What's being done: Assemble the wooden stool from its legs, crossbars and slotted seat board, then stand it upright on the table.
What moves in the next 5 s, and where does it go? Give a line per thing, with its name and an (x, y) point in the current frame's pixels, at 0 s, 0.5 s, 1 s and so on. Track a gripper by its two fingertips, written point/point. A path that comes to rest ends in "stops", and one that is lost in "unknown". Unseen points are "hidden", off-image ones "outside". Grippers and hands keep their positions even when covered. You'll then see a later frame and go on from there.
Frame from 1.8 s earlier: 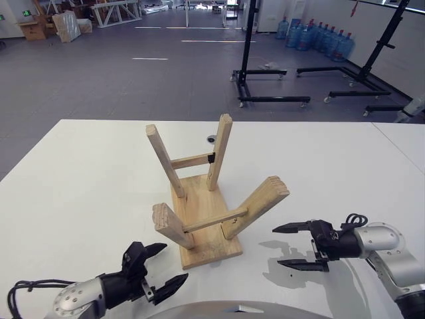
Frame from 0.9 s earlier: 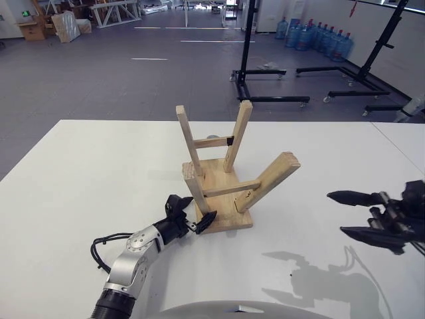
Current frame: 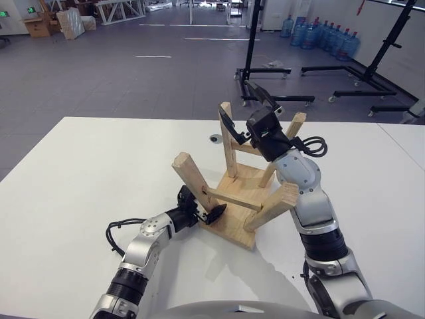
wooden stool: (241, 180) (245, 179) (241, 170) (237, 161) (232, 152) stops
left gripper: (202, 189)/(226, 204) (203, 189)/(229, 203) (201, 183)/(225, 194) (198, 176)/(222, 185) (196, 170)/(218, 175) (196, 170)/(217, 175) (196, 170)/(218, 175) (195, 170)/(218, 177) (188, 172)/(213, 183) (164, 146)/(193, 160) (149, 127)/(180, 138)
right gripper: (246, 80)/(218, 106) (278, 61)/(246, 90) (264, 80)/(239, 107) (251, 100)/(231, 124) (238, 119)/(224, 142) (237, 126)/(227, 147) (239, 108)/(224, 128) (242, 118)/(231, 136) (298, 66)/(273, 79) (316, 99)/(298, 107) (306, 127)/(296, 135)

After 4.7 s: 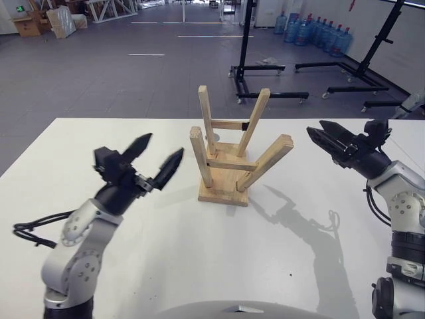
wooden stool: (232, 150) (232, 150) (233, 153) (238, 156) (237, 157) (236, 158) (222, 164) (219, 163) (214, 162) (210, 171) (206, 181)
left gripper: (152, 133)/(183, 148) (147, 122)/(179, 132) (164, 120)/(194, 134) (168, 122)/(197, 138) (170, 125)/(197, 143) (171, 128)/(198, 148) (90, 127)/(129, 135) (122, 144)/(155, 156) (128, 149)/(158, 162) (112, 161)/(144, 170) (96, 173)/(129, 179)
right gripper: (319, 121)/(307, 128) (297, 132)/(290, 140) (290, 134)/(284, 144) (305, 153)/(299, 163) (291, 157)/(284, 167) (277, 160)/(268, 172) (232, 174)/(228, 197) (259, 166)/(251, 180) (254, 159)/(246, 173) (250, 177)/(241, 197) (245, 196)/(237, 221)

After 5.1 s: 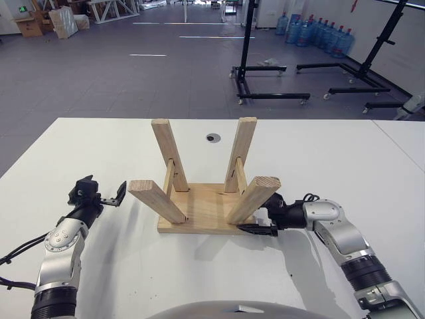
wooden stool: (205, 183) (212, 184) (222, 186) (225, 182) (224, 180) (224, 179) (219, 178) (214, 177) stops
left gripper: (93, 175)/(126, 181) (106, 167)/(140, 174) (126, 157)/(160, 165) (131, 163)/(165, 173) (129, 166)/(161, 180) (137, 174)/(162, 196) (166, 188)/(183, 219) (174, 191)/(189, 221) (176, 193)/(188, 215) (179, 200)/(186, 212) (178, 196)/(184, 204)
right gripper: (244, 199)/(236, 226) (247, 205)/(242, 217) (259, 203)/(256, 209) (260, 197)/(257, 200) (258, 181)/(255, 184) (276, 171)/(271, 181) (267, 189)/(265, 211) (264, 194)/(263, 220) (256, 197)/(250, 220) (250, 202)/(246, 215) (256, 198)/(254, 205)

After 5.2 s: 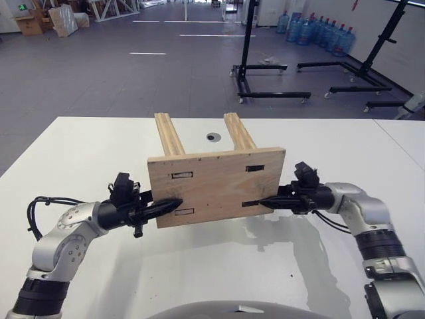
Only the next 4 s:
wooden stool: (213, 174) (222, 170) (212, 160) (198, 145) (192, 140) (195, 145) (193, 142) (191, 124) (191, 124)
left gripper: (178, 193)/(183, 201) (172, 178)/(175, 175) (145, 129)/(143, 123) (139, 143)/(137, 136) (136, 153)/(136, 144) (136, 161)/(141, 150) (120, 165)/(141, 154) (129, 146)/(160, 147) (127, 128)/(167, 132)
right gripper: (259, 195)/(258, 201) (280, 179)/(280, 179) (266, 170)/(265, 165) (249, 146)/(249, 139) (237, 135)/(239, 123) (239, 164)/(241, 153) (228, 202)/(223, 199) (223, 147)/(208, 156) (252, 110)/(228, 119)

